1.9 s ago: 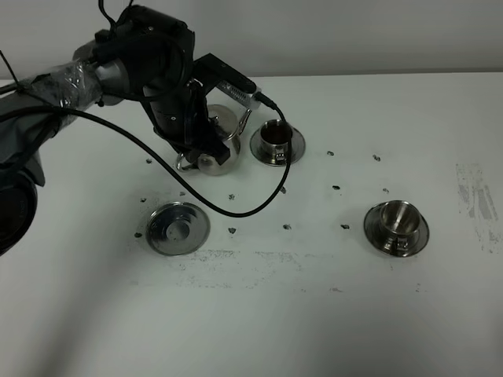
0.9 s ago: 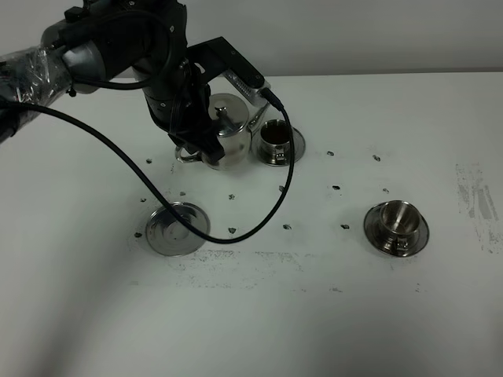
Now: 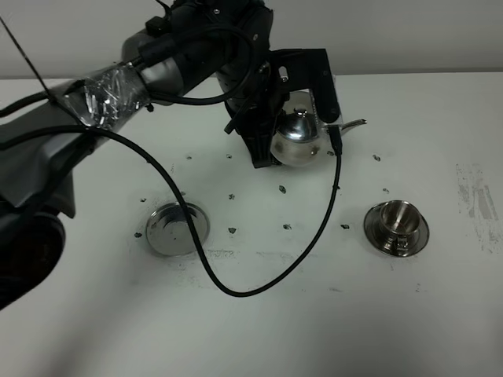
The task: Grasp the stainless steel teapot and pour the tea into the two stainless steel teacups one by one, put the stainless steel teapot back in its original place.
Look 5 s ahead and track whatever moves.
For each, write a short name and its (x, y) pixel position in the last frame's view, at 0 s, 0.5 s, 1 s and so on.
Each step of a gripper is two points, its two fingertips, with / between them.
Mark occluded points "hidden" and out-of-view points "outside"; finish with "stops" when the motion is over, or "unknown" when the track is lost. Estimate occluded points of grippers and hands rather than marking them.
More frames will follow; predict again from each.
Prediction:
stainless steel teapot: (299, 135) (322, 162) (333, 167) (342, 169) (339, 165) (341, 165) (348, 171) (348, 167) (355, 161) stops
black robot gripper: (260, 132)/(261, 145) (284, 155)/(283, 167) (298, 156)/(295, 168) (307, 155)/(303, 167) (304, 149)/(300, 161) (307, 146)/(302, 158) (316, 150)/(310, 161) (318, 143)/(313, 154) (328, 135)/(321, 145) (330, 132)/(324, 143) (332, 131)/(325, 141)

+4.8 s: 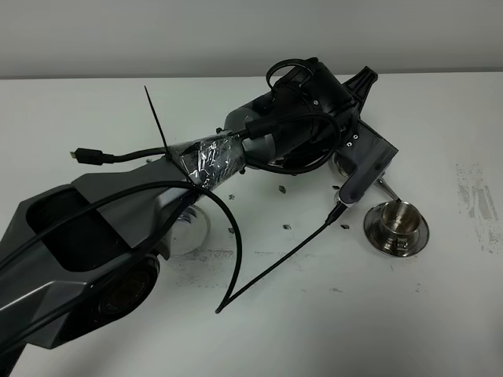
stainless steel teapot: (356, 159) (357, 158) (357, 158) (358, 157) (359, 157) (361, 156) (363, 155) (366, 153) (368, 151) stops
black robot gripper: (331, 131)/(325, 141) (332, 130)/(325, 140) (333, 130)/(326, 139) (335, 129)/(328, 138) (338, 127)/(330, 137) (341, 126)/(332, 135) (344, 125)/(335, 134) (346, 123)/(338, 132) (349, 121)/(340, 129) stops

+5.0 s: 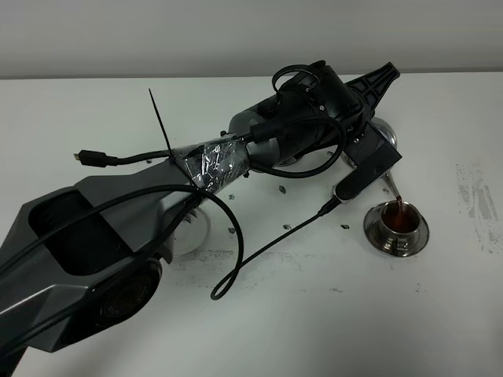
stainless steel teapot: (369, 148) (369, 148) (370, 147) (371, 146) (373, 145) (372, 141) (363, 144) (346, 160) (339, 177) (337, 180) (334, 182)
black robot gripper: (351, 118)/(342, 126) (351, 118)/(342, 126) (351, 116)/(343, 125) (352, 116)/(343, 124) (350, 116)/(342, 125) (339, 128)/(336, 139) (323, 146)/(327, 158) (306, 172)/(316, 181) (301, 191)/(311, 199) (300, 194)/(310, 203) (297, 196)/(307, 205)

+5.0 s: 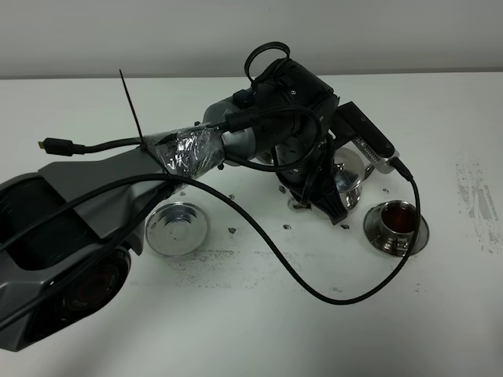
stainless steel teapot: (334, 181) (324, 183) (296, 173) (251, 187) (202, 204) (175, 213) stops
black robot gripper: (297, 196)/(307, 204) (288, 198)/(298, 207) (259, 193)/(270, 203) (214, 209)/(225, 218) (166, 229)/(177, 237) (140, 239)/(151, 247) (140, 239)/(151, 247) (139, 240)/(152, 249) (139, 238)/(156, 249) (136, 236)/(158, 249) (88, 218)/(107, 238)

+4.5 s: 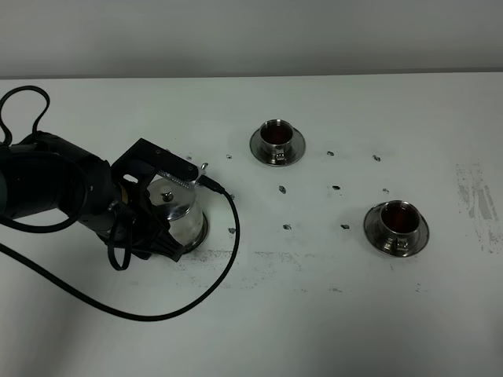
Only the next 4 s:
black robot gripper: (138, 236)/(160, 250) (89, 219)/(109, 238) (41, 201)/(57, 227) (2, 187)/(16, 218) outside outside outside outside outside

